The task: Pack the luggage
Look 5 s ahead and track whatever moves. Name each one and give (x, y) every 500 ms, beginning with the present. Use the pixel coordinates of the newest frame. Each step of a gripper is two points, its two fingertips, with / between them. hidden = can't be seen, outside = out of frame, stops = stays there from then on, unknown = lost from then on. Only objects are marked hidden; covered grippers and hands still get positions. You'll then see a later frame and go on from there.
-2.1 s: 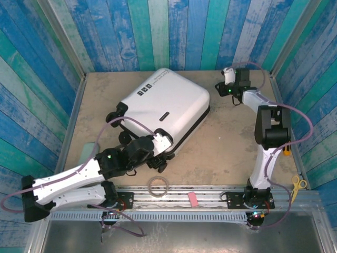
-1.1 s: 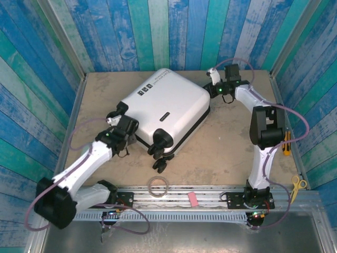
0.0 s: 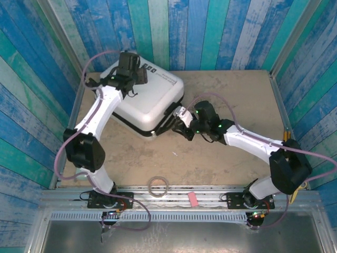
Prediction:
white hard-shell suitcase: (141, 97) (128, 94) (128, 94) (128, 94) (128, 94) (128, 94) (128, 94) (126, 93) stops
robot's left gripper: (128, 74)/(143, 73) (121, 95)/(135, 93) (123, 93)/(134, 89) (125, 92)/(136, 89) (125, 94)/(136, 91) (114, 98)/(129, 93) (99, 112)/(112, 104) (97, 114)/(113, 104) (99, 116)/(115, 106) (107, 119)/(121, 111) (95, 121)/(110, 111)
robot's right gripper: (173, 129)/(175, 126) (173, 137)/(178, 130) (141, 147)/(147, 138) (130, 141)/(135, 134) (128, 141)/(131, 135) (133, 141)/(140, 135) (136, 135)/(144, 129) (129, 134)/(137, 129) (133, 130)/(135, 129) (157, 126)/(165, 123) (126, 142)/(137, 136)

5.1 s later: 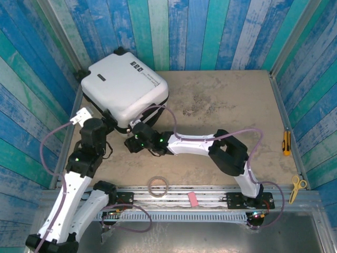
white hard-shell suitcase: (125, 92) (125, 92) (125, 92) (125, 91) (124, 90) (132, 89) (138, 89) stops
robot's left gripper: (93, 121)/(108, 110) (95, 122)/(110, 112) (97, 123)/(112, 113) (98, 123)/(114, 113) (99, 122)/(114, 113) (104, 119)/(119, 112) (113, 118)/(126, 113) (112, 116)/(126, 111) (110, 114)/(125, 109) (110, 115)/(125, 109) (112, 115)/(127, 110)
robot's right gripper: (126, 143)/(137, 137) (123, 140)/(131, 137) (126, 138)/(129, 137) (123, 135)/(124, 134) (125, 134)/(125, 134) (142, 129)/(142, 129) (163, 129)/(166, 129) (157, 135)/(166, 130) (158, 131)/(166, 127) (160, 128)/(160, 128) (166, 121)/(166, 121)

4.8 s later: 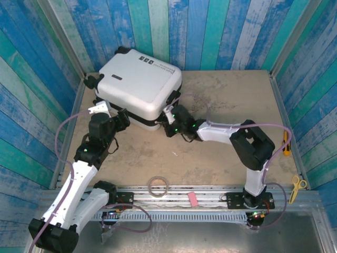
robot's left gripper: (111, 115)/(126, 110) (112, 116)/(127, 111) (113, 115)/(128, 111) (114, 114)/(128, 110) (115, 113)/(129, 108) (106, 96)/(124, 90) (114, 85)/(131, 80) (133, 85)/(148, 82) (136, 82)/(151, 81) (136, 83)/(151, 81) (131, 86)/(147, 84)
robot's right gripper: (163, 125)/(163, 125) (163, 130)/(167, 126) (158, 133)/(162, 126) (156, 129)/(159, 125) (157, 128)/(159, 125) (157, 127)/(157, 127) (161, 125)/(161, 125) (164, 123)/(164, 123) stops

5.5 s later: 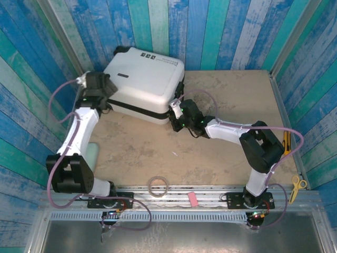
white hard-shell suitcase: (143, 85) (143, 85) (144, 85) (144, 89) (145, 94) (145, 99) (145, 99) (143, 93) stops
robot's left gripper: (94, 96)/(109, 84) (92, 95)/(100, 80) (97, 91)/(103, 79) (100, 86)/(103, 79) (103, 92)/(107, 85) (98, 102)/(102, 95) stops
robot's right gripper: (171, 118)/(171, 118) (171, 119)/(171, 119) (172, 119)/(172, 119) (172, 120)/(172, 120) (174, 129)/(174, 128) (176, 132)/(176, 132) (179, 128)/(179, 128) (182, 118)/(182, 118) (185, 110)/(185, 110) (187, 98)/(187, 98) (186, 93)/(186, 92)

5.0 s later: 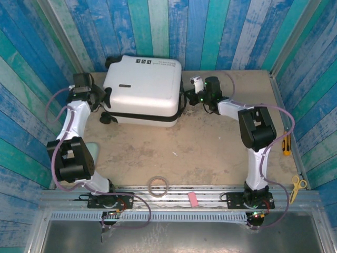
white hard-shell suitcase: (143, 91) (143, 91) (144, 94) (144, 94) (145, 97) (144, 100) (142, 104) stops
robot's left gripper: (96, 101)/(102, 93) (96, 101)/(102, 93) (81, 103)/(97, 92) (89, 102)/(106, 93) (99, 101)/(113, 94) (103, 95)/(116, 89) (108, 89)/(121, 84) (119, 89)/(133, 86) (122, 92)/(138, 88) stops
robot's right gripper: (186, 93)/(186, 93) (202, 83)/(209, 83) (192, 88)/(197, 89) (184, 100)/(189, 100) (186, 104)/(188, 104) (184, 120)/(185, 120) (181, 132)/(186, 129) (180, 129)/(184, 122) (180, 118)/(183, 112) (179, 119)/(181, 115) (178, 119)/(179, 117)

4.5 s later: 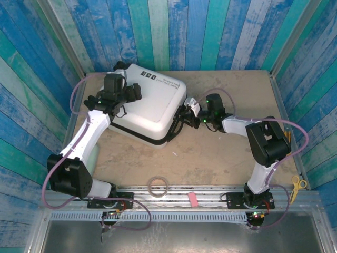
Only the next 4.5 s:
robot's right gripper: (179, 119)/(181, 115) (178, 119)/(179, 117) (179, 117)/(179, 117) (180, 116)/(180, 116) (180, 113)/(180, 113) (181, 119)/(185, 113) (180, 121)/(183, 115) (179, 119)/(180, 116) stops

